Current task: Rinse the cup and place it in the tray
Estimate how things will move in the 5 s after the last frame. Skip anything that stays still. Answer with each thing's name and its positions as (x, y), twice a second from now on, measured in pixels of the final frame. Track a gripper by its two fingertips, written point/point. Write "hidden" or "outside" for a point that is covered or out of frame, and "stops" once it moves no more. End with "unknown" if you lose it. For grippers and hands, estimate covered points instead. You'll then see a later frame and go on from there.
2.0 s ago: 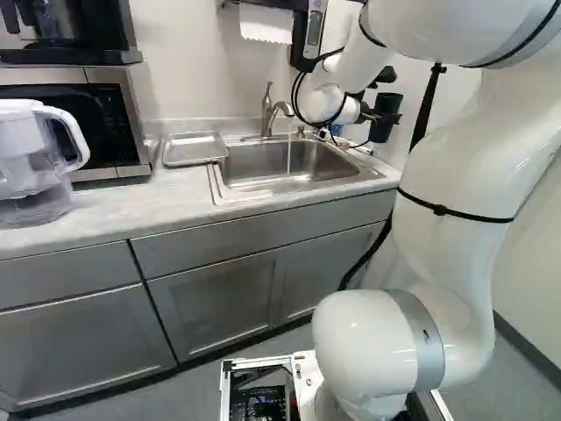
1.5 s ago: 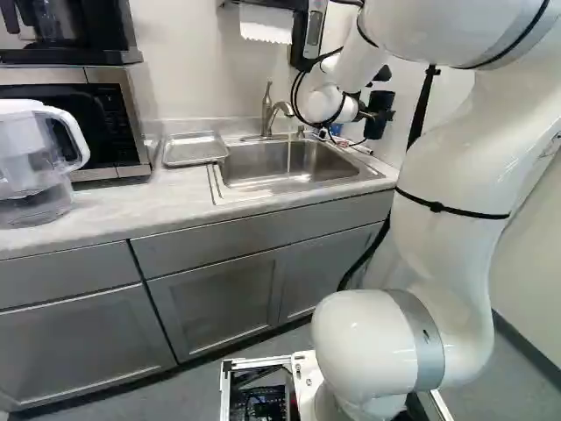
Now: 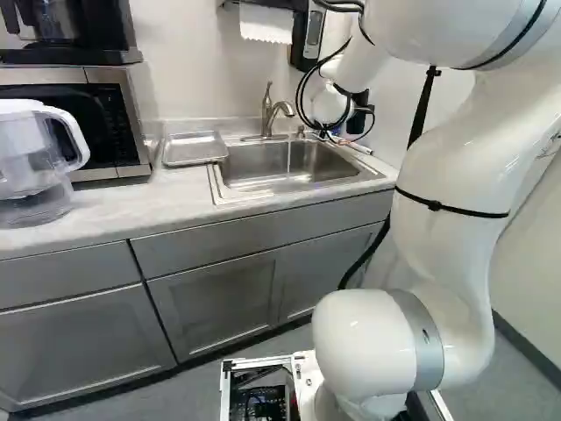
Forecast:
dark cup: (358, 112) (352, 112) (346, 112) (340, 113) (335, 114) (332, 115) (331, 116) (330, 118) (329, 121) (328, 126) (323, 133)
robot gripper: (351, 109)/(369, 111) (344, 109)/(363, 111) (337, 109)/(357, 111) (330, 110)/(351, 111) (325, 112)/(346, 112) (322, 113)/(343, 113) (320, 115)/(341, 114) (318, 118)/(339, 116) (317, 120)/(338, 118) (316, 125)/(337, 124) (311, 132)/(332, 131)

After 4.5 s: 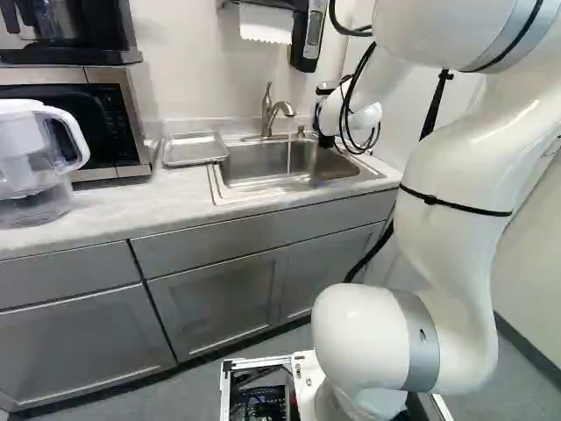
dark cup: (328, 126) (323, 133) (316, 139) (306, 145) (296, 146) stops
robot gripper: (316, 125)/(337, 124) (311, 132)/(332, 131) (303, 138)/(325, 136) (293, 144)/(315, 143) (283, 146)/(306, 144) stops

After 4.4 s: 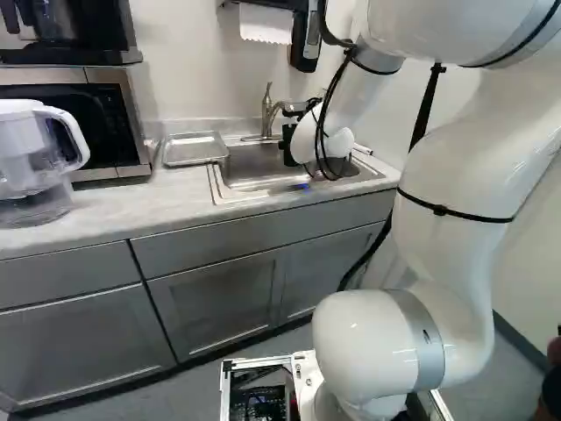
dark cup: (293, 146) (293, 146) (293, 146) (293, 146) (293, 146) (293, 146) (293, 146) (293, 146) (292, 146) (284, 145) (274, 145)
robot gripper: (280, 145)/(302, 143) (280, 145)/(302, 143) (280, 145)/(302, 143) (280, 145)/(302, 143) (280, 145)/(302, 143) (280, 145)/(302, 143) (280, 145)/(302, 143) (279, 145)/(302, 143) (279, 145)/(302, 143) (271, 145)/(294, 143) (261, 145)/(283, 143)

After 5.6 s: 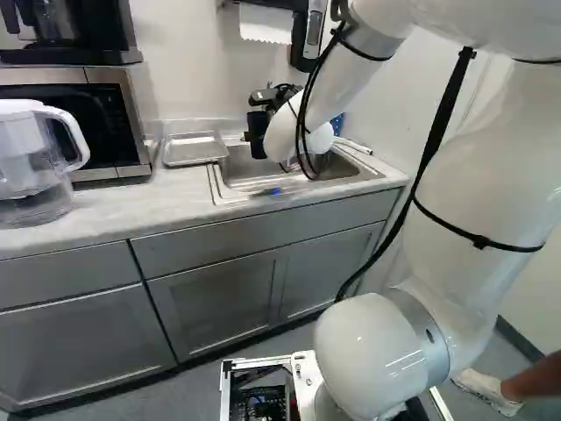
dark cup: (259, 135) (245, 123) (235, 122) (234, 122) (233, 122) stops
robot gripper: (245, 136)/(268, 134) (231, 125)/(254, 123) (221, 121)/(244, 122) (221, 117)/(243, 124) (222, 112)/(241, 127) (225, 109)/(238, 129) (228, 106)/(235, 131) (231, 104)/(231, 132) (235, 103)/(227, 130) (238, 104)/(225, 128) (240, 106)/(224, 127)

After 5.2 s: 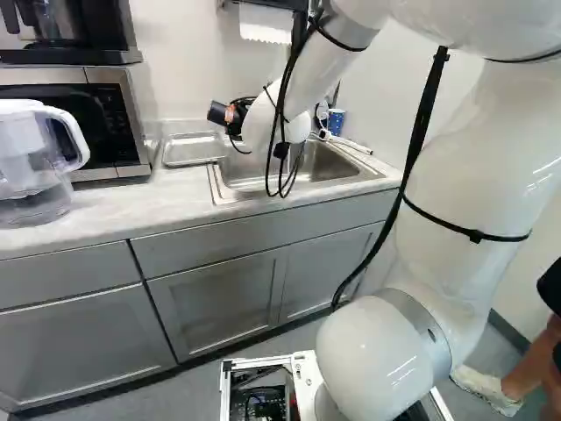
robot gripper: (240, 106)/(224, 126) (240, 106)/(224, 126) (237, 104)/(226, 129) (233, 104)/(229, 131) (229, 105)/(233, 131) (226, 107)/(237, 130) (223, 111)/(240, 128) (221, 114)/(242, 126) (221, 118)/(244, 123) (220, 121)/(245, 122) (218, 122)/(242, 121)

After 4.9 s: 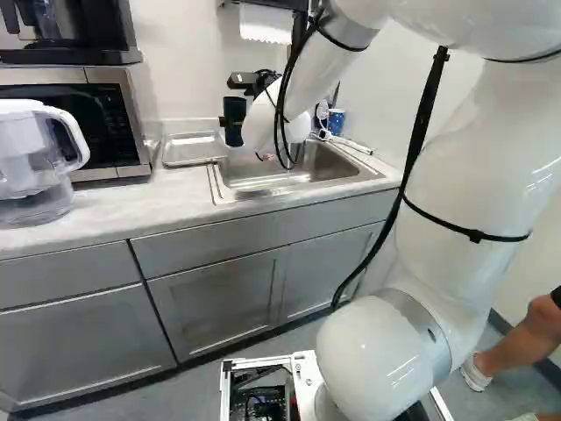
dark cup: (235, 122) (224, 121) (212, 121) (204, 125) (203, 133) stops
robot gripper: (220, 122)/(245, 121) (210, 121)/(234, 120) (198, 121)/(222, 120) (190, 125)/(215, 125) (188, 132)/(213, 132) (188, 133)/(214, 132) (181, 132)/(221, 129) (180, 124)/(220, 121) (180, 116)/(220, 114) (180, 110)/(220, 108) (183, 103)/(224, 101)

